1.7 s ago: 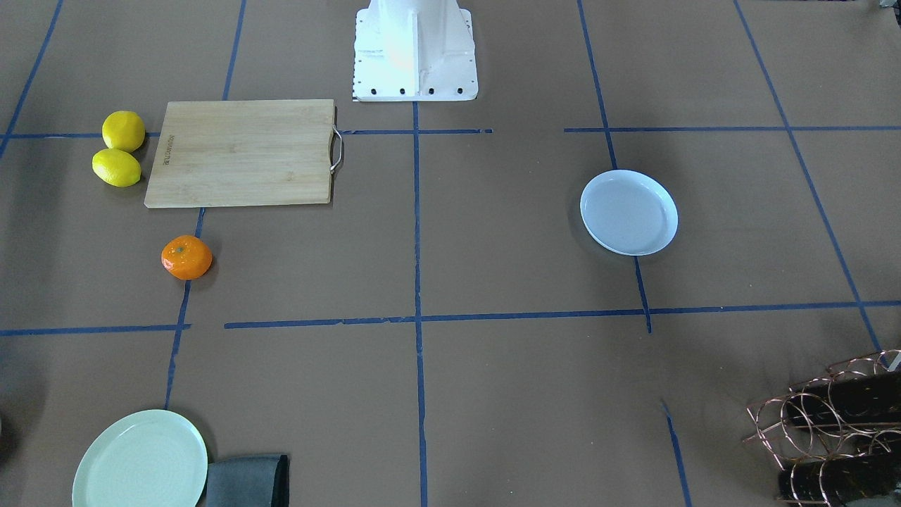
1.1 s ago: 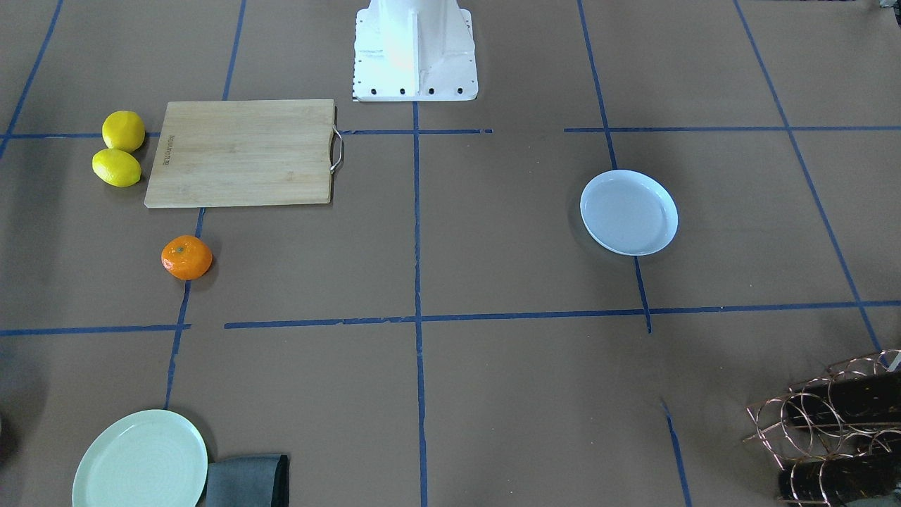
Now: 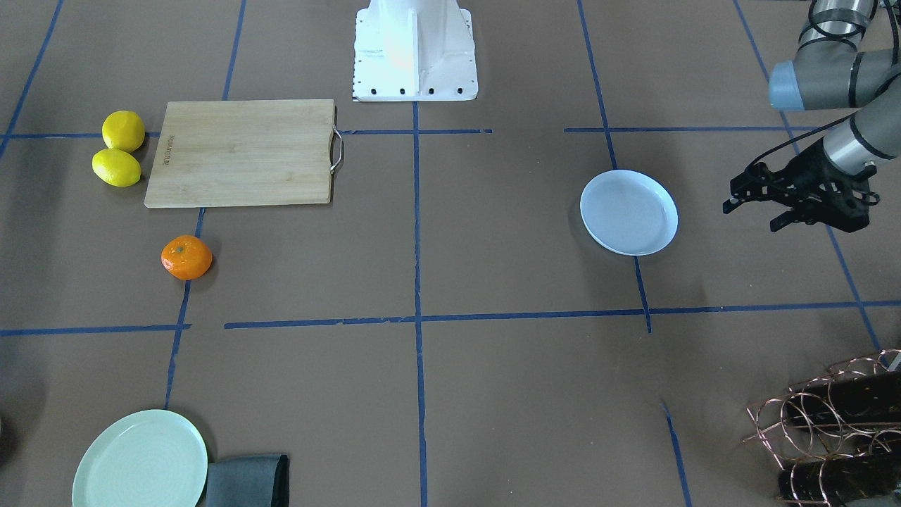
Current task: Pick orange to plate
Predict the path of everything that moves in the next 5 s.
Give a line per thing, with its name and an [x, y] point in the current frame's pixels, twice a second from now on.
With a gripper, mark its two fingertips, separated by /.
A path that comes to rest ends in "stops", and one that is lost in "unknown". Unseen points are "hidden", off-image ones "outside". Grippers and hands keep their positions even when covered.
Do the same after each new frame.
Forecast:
light blue plate: [628, 213] [628, 213] [628, 213] [617, 211] [591, 208] [565, 205] [512, 213] [441, 229] [411, 236] stops
robot's left gripper: [769, 228]/[725, 211] [724, 230]/[680, 220] [707, 229]/[664, 219] [691, 226]/[655, 217] [679, 226]/[658, 220] [640, 213]/[638, 212] [523, 211]/[521, 211] [462, 231]/[460, 231] [457, 235]/[456, 235] [464, 235]/[455, 235] [470, 224]/[439, 219]
robot's right gripper: outside outside outside outside outside outside outside outside outside outside [9, 215]/outside

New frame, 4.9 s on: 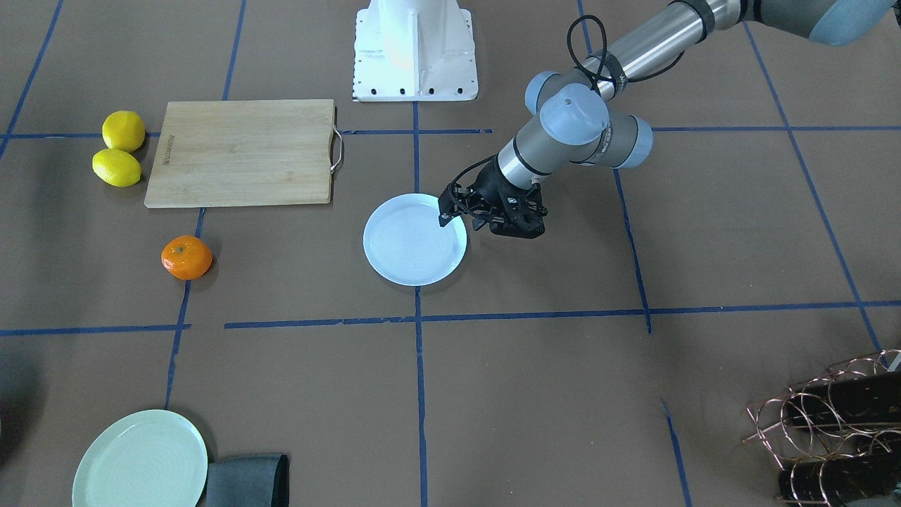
orange: [186, 258] [186, 258] [186, 258] [186, 258] [186, 258] [186, 258] [188, 258] [253, 250] [344, 240] [398, 234] [404, 236]
robot's left gripper: [467, 229]/[443, 226] [474, 222]/[443, 215] [491, 217]/[460, 208] [495, 217]/[463, 209] [497, 215]/[464, 206] [500, 213]/[467, 204] [499, 212]/[467, 203] [506, 199]/[472, 186] [575, 179]/[543, 165] [604, 181]/[572, 165] [604, 181]/[571, 165]
robot's right gripper: outside [89, 219]/[33, 232] [177, 234]/[124, 244] [210, 251]/[156, 257] [209, 258]/[156, 262] [214, 258]/[162, 263] [214, 261]/[166, 265] [245, 259]/[203, 263] [366, 236]/[326, 237] [430, 240]/[391, 239] [432, 242]/[393, 240]

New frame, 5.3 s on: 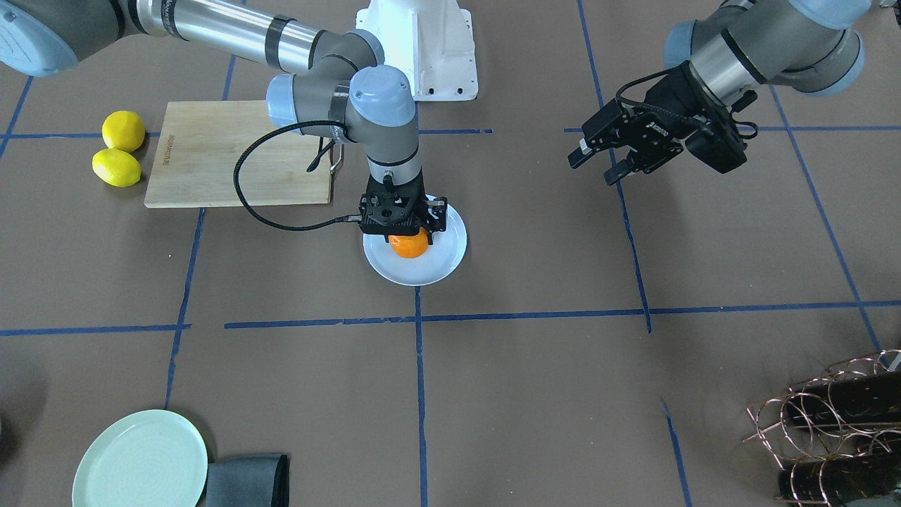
robot's left gripper: [604, 181]/[571, 164] [604, 181]/[571, 164] [604, 181]/[571, 164] [614, 184]/[581, 167] [705, 207]/[668, 189] [881, 232]/[829, 214] outside outside outside outside outside
robot's right gripper: [430, 244]/[392, 242] [432, 244]/[390, 242] [441, 232]/[392, 232] [367, 198]/[313, 200] [165, 201]/[104, 207] outside outside outside outside outside outside

